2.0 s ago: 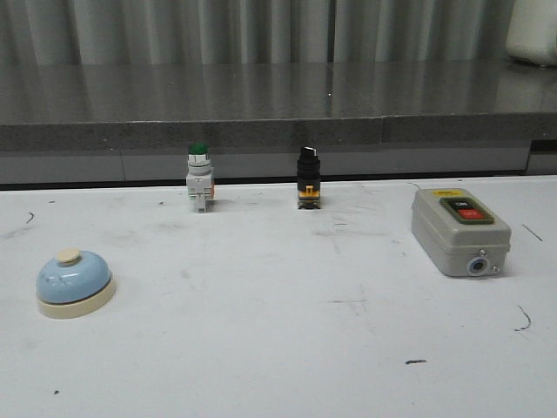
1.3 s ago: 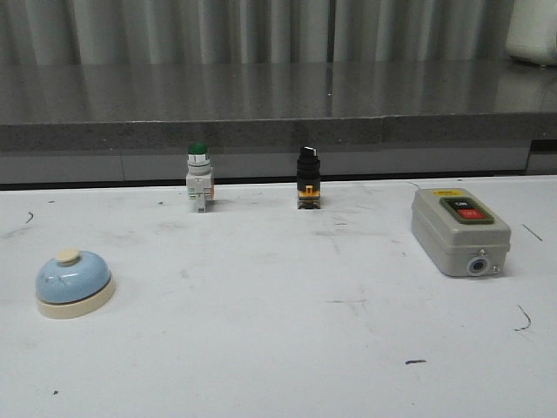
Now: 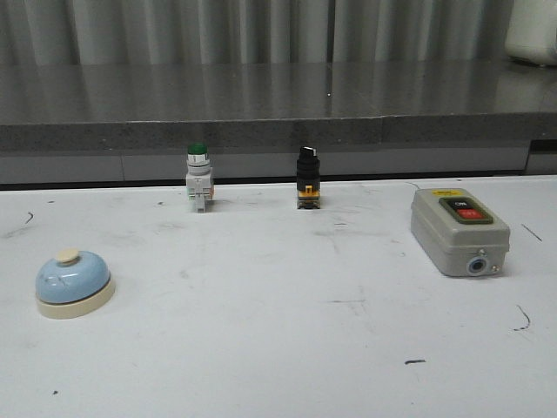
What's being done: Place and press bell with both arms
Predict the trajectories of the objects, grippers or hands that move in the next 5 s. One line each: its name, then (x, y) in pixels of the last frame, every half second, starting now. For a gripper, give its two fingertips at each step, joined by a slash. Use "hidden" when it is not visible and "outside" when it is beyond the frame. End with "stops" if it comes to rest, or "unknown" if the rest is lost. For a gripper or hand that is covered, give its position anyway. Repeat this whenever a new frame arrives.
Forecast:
blue bell with cream base: (75, 284) (75, 284) (75, 284) (75, 284) (75, 284) (86, 263) (119, 246) (226, 242) (232, 249) stops
robot's left gripper: outside outside outside (7, 213)/(76, 220) (48, 277)/(111, 290) (58, 295)/(106, 306) (117, 237)/(159, 249) (217, 244)/(256, 257) (222, 244)/(271, 259) (211, 160)/(236, 165) (12, 163)/(12, 163)

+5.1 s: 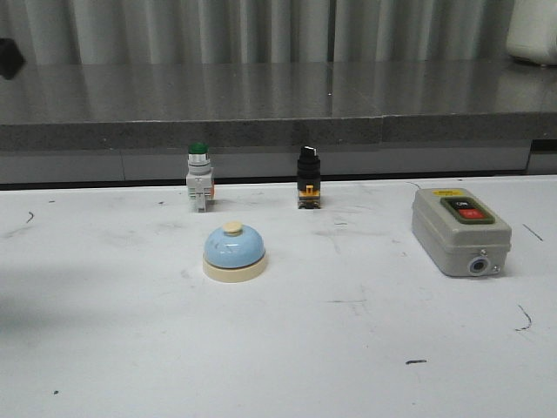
robot's right gripper: outside outside outside outside outside (418, 104)/(418, 104) (224, 173)/(224, 173) (212, 196)/(212, 196) (225, 217)/(225, 217) (229, 127)/(229, 127) (486, 79)/(486, 79)

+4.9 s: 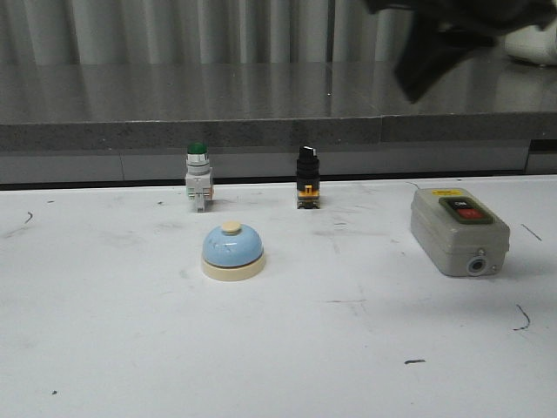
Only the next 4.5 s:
robot's right gripper: (423, 77)/(423, 77) outside outside stops

